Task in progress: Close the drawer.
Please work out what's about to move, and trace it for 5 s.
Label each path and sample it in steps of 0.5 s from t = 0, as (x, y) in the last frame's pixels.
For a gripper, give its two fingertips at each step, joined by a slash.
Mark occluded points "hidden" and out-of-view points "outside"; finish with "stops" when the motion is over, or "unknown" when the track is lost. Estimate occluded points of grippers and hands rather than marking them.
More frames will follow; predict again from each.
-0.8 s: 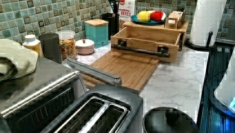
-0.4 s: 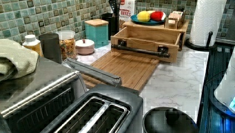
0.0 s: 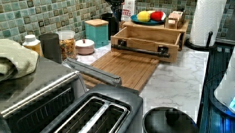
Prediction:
wooden drawer with black handle: (147, 44) (147, 44) (147, 44) (147, 44) (147, 44) (147, 44) (147, 44) (150, 40) (153, 35) (155, 33) (155, 33)
black robot gripper: (118, 22)/(119, 21) (119, 28)/(120, 27) (119, 34)/(121, 33) (123, 44)/(125, 43) (127, 54)/(129, 53) (132, 59)/(133, 58) (133, 60)/(135, 59) (137, 55)/(139, 54) (141, 48)/(143, 47) (144, 44)/(146, 43) (144, 44)/(146, 43)

